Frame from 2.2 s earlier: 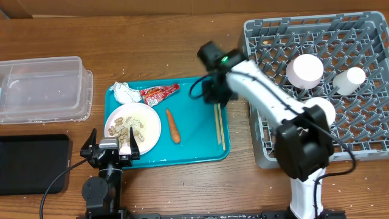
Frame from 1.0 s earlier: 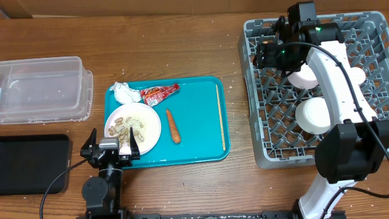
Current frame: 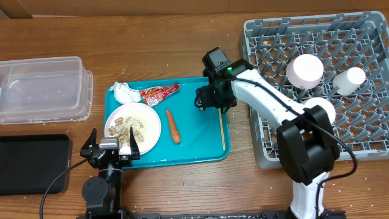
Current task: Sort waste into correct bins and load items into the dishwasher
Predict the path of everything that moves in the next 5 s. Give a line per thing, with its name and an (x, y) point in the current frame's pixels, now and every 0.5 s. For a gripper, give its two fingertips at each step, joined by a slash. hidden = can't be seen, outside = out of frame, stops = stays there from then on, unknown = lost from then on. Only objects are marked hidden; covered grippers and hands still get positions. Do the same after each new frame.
wooden chopstick: (221, 117) (221, 117) (217, 119) (214, 122) (220, 109) (239, 83) (251, 82) (262, 81) stops
robot's right gripper: (200, 106)/(220, 104) (202, 109)/(222, 106) (204, 112)/(219, 110) (207, 116)/(210, 116) (210, 112)/(210, 112) (272, 48)/(272, 48) (266, 56)/(276, 56) (254, 62)/(278, 64) (224, 54)/(246, 56) (275, 39)/(306, 51) (285, 34)/(316, 49)

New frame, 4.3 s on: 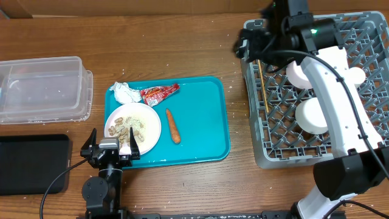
robot's left gripper: (96, 130)/(130, 128) (96, 130)/(130, 128) (103, 127)/(136, 128) (114, 121)/(146, 127) (123, 95)/(151, 95) (139, 107)/(165, 104) (146, 127)/(175, 122) (135, 129)/(163, 123) (143, 129)/(163, 125) (148, 127)/(167, 125) (155, 128)/(171, 127)
robot's right gripper: (238, 48)/(268, 55) (285, 34)/(316, 48) stops

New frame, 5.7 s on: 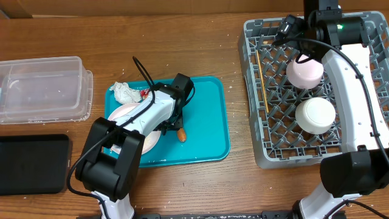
pale pink plate: (132, 130) (133, 129) (133, 129) (131, 129) (125, 120) (108, 109) (78, 117) (48, 125) (28, 132) (18, 138) (16, 140)
rice and peanut scraps: (127, 132) (128, 132) (127, 132) (125, 132) (119, 122) (102, 111) (73, 122) (43, 132) (24, 142) (15, 151) (16, 154)
robot's left gripper: (156, 126)/(168, 126) (158, 126)/(165, 125) (159, 128)/(159, 128) (158, 129)/(158, 129) (152, 122)/(152, 122) (140, 106)/(140, 106) (103, 103)/(103, 103) (70, 103)/(70, 103) (43, 106)/(43, 106) (34, 109)/(34, 109) (32, 110)/(32, 110)

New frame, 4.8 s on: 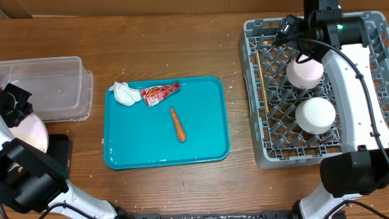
pale pink plate: (16, 139) (14, 143) (18, 140) (15, 143) (13, 140) (12, 138) (14, 138) (22, 141) (18, 141) (46, 119) (102, 107)
rice and peanut scraps: (15, 152) (18, 157) (26, 158) (27, 163) stops
robot's left gripper: (31, 112)/(31, 111) (26, 117)/(26, 117) (19, 115)/(19, 115) (6, 121)/(6, 121) outside outside outside outside (1, 123)/(1, 123) (45, 92)/(45, 92) (133, 91)/(133, 91)

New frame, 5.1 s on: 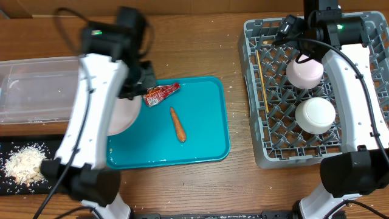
pale pink plate: (114, 106) (132, 113) (138, 119) (141, 122) (144, 124) (143, 124) (143, 124) (142, 125) (147, 127) (133, 135) (119, 137)
small carrot: (178, 125) (178, 125) (178, 125) (178, 125) (178, 125) (178, 125) (176, 125) (178, 125) (180, 125) (168, 126) (158, 123)
robot's left gripper: (142, 93)/(142, 93) (161, 109)/(162, 109) (164, 119)/(164, 119) (167, 119)/(167, 119) (186, 121)/(192, 120) (182, 132)/(188, 132) (177, 132)/(180, 132) (170, 130)/(183, 128) (175, 132)/(184, 130) (148, 134)/(156, 132) (156, 125)/(165, 123)

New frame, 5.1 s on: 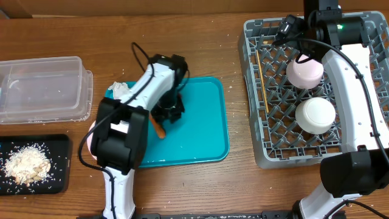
small carrot: (156, 123) (156, 123) (156, 123) (156, 123) (157, 123) (162, 123) (170, 119) (156, 110) (93, 101) (30, 124) (22, 137)
robot's left gripper: (162, 125)/(171, 123) (164, 126)/(170, 125) (155, 117)/(166, 114) (154, 121)/(166, 117) (153, 125)/(165, 121) (158, 127)/(171, 121) (169, 131)/(173, 129) (160, 114)/(164, 113) (82, 103)/(86, 100) (22, 134)/(25, 130) (24, 151)/(26, 147)

